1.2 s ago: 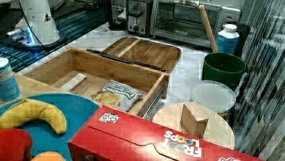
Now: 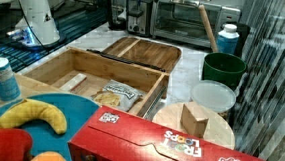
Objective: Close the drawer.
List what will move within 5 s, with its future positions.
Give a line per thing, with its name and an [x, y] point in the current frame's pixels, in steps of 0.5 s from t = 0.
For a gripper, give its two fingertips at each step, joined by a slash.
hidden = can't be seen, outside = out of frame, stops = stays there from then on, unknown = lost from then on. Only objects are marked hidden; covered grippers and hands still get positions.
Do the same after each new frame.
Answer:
wooden drawer with black handle: [97, 85] [97, 85] [97, 85] [97, 85] [97, 85] [97, 85] [93, 89] [87, 94] [77, 102] [61, 117] [57, 121]
Deep River chip bag: [117, 97] [117, 97] [117, 97] [117, 97] [117, 97] [117, 97] [113, 101] [108, 106] [105, 109] hidden hidden
small white and red box: [73, 85] [73, 85] [73, 85] [73, 85] [73, 85] [73, 85] [68, 89] [62, 93] [58, 96] hidden hidden
black robot gripper: outside outside [149, 26]/[151, 27] [144, 34]/[147, 34] [137, 46]/[140, 47] [130, 59]/[132, 60] [125, 65]/[127, 66] [120, 69]/[123, 70] [110, 77]/[114, 78] [93, 92]/[97, 93] [89, 96]/[93, 97]

